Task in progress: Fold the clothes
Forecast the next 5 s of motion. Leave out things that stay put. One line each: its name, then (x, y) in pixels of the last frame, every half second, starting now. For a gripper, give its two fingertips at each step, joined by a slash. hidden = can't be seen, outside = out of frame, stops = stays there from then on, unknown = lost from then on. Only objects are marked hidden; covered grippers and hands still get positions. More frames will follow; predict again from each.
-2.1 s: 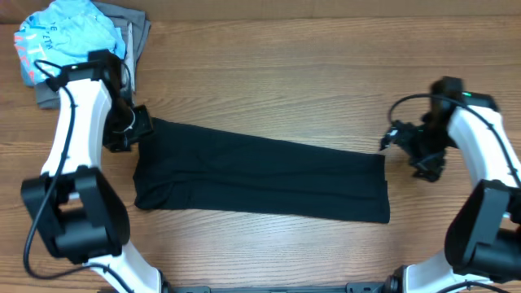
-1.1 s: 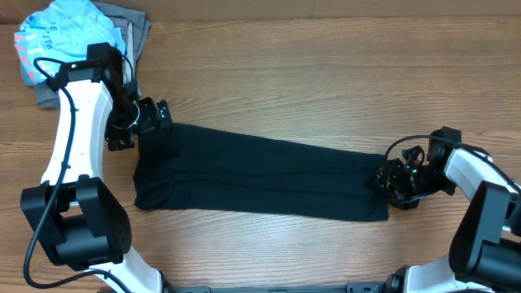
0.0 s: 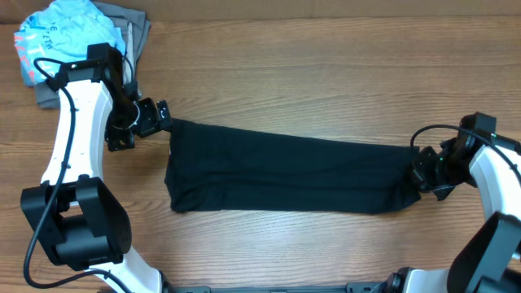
black garment: (282, 170) (273, 169) (262, 169) (251, 168) stops
robot's right gripper: (403, 180)/(403, 181) (368, 167)/(369, 168) (330, 165)/(330, 166) (298, 167)/(299, 167) (283, 169)/(287, 171) (268, 157)/(291, 168) (294, 151)/(322, 163) (310, 160)/(310, 160) (319, 188)/(320, 189) (318, 165)/(320, 166) (274, 166)/(278, 168)

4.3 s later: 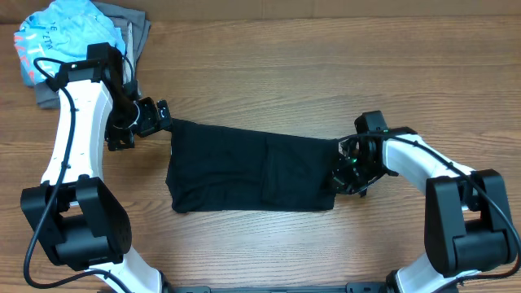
black garment: (248, 168) (248, 168) (248, 168) (248, 168) (248, 168) (248, 168) (248, 168) (248, 168) (239, 167) (229, 165) (220, 164)
robot's left gripper: (135, 146)/(172, 130) (135, 146)/(172, 130) (135, 146)/(172, 130) (135, 144)/(172, 128) (137, 143)/(173, 128) (146, 158)/(174, 142) (153, 172)/(181, 158) (170, 167)/(197, 157) (185, 169)/(186, 168) (149, 147)/(149, 147) (199, 135)/(199, 135)
robot's right gripper: (322, 189)/(322, 189) (299, 155)/(303, 158) (259, 179)/(265, 182) (254, 189)/(255, 189) (293, 144)/(332, 152) (313, 138)/(353, 147) (314, 137)/(354, 146) (314, 137)/(354, 145) (315, 138)/(355, 146) (311, 141)/(349, 150) (300, 156)/(335, 164)

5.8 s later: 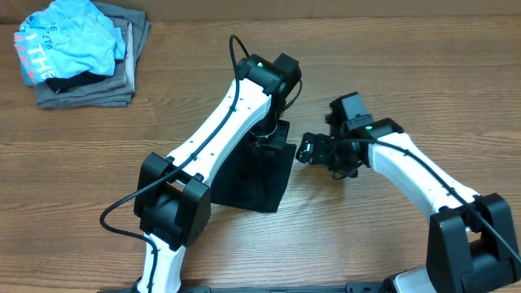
robot's left gripper: (258, 153)/(267, 155) (275, 154)/(289, 156) (237, 145)/(266, 148) (233, 170)/(263, 174) (245, 174)/(274, 178) (256, 182)/(257, 182) (263, 196)/(267, 196) (269, 199)/(283, 203) (277, 195)/(310, 207) (285, 177)/(322, 192) (168, 109)/(210, 97)
robot's right gripper: (298, 157)/(331, 168) (322, 137)/(351, 155) (316, 135)/(343, 152) (316, 135)/(343, 152) (317, 135)/(344, 152) (317, 136)/(344, 153) (318, 135)/(346, 152) (318, 135)/(346, 152) (318, 135)/(346, 152) (317, 129)/(343, 146) (311, 129)/(337, 145)

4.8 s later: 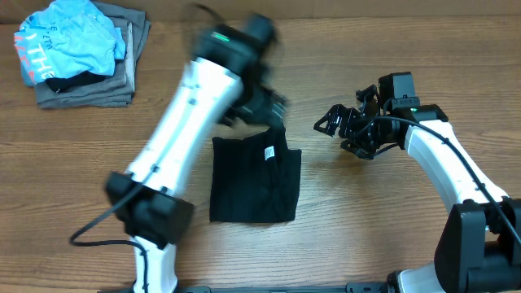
black garment: (255, 179) (255, 179) (255, 179) (255, 179) (255, 179) (255, 179) (257, 179) (267, 182) (283, 191) (286, 195) (286, 195)
robot's left gripper: (230, 122)/(273, 124) (129, 125)/(168, 106) (135, 147)/(172, 129) stops
robot's right gripper: (315, 128)/(341, 145) (280, 146)/(308, 153) (265, 156)/(290, 159) (275, 160)/(280, 161) (271, 160)/(284, 162) (265, 163)/(274, 165) (276, 171)/(276, 171) (302, 180)/(302, 180) (318, 211)/(323, 212) (325, 214)/(343, 219) (294, 202)/(320, 207)

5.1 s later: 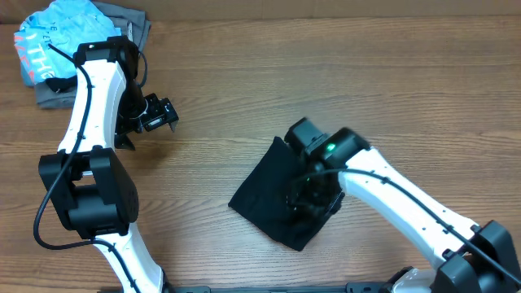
black garment: (286, 195) (288, 200) (295, 214) (302, 228) (302, 228) (302, 228) (302, 228) (302, 228) (302, 228) (302, 228) (309, 228)
robot's right gripper: (290, 210)/(312, 212) (310, 245)/(310, 245) (325, 266)/(325, 266) (318, 217)/(361, 230) (333, 179)/(367, 197) (343, 203)/(354, 209) (357, 207)/(360, 208) (346, 196)/(366, 206) (342, 177)/(361, 187) (339, 201)/(344, 204) (353, 212)/(360, 216)

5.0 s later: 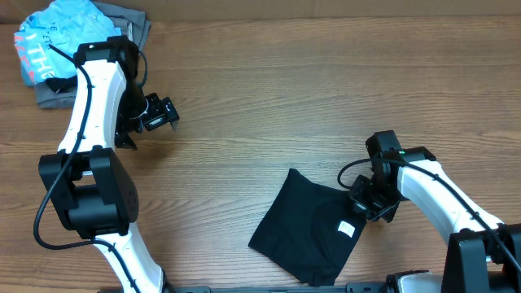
black garment: (309, 228) (309, 228) (309, 228) (309, 228) (309, 228) (310, 228) (311, 227) (297, 191) (256, 133) (203, 75) (160, 34)
robot's left gripper: (138, 148)/(174, 130) (152, 143)/(188, 127) (197, 137)/(234, 132) (254, 182)/(282, 188) (258, 202)/(283, 206) (277, 211)/(299, 220) (286, 213)/(291, 216) (277, 197)/(278, 198) (221, 104)/(222, 105) (171, 70)/(172, 70) (125, 29)/(126, 30)
robot's right gripper: (353, 212)/(360, 216) (354, 224)/(367, 233) (351, 193)/(386, 219) (351, 175)/(387, 197) (350, 171)/(386, 193) (350, 171)/(386, 192) (351, 171)/(386, 193) (351, 172)/(387, 194) (352, 178)/(388, 200) (352, 186)/(388, 209) (346, 187)/(381, 210)

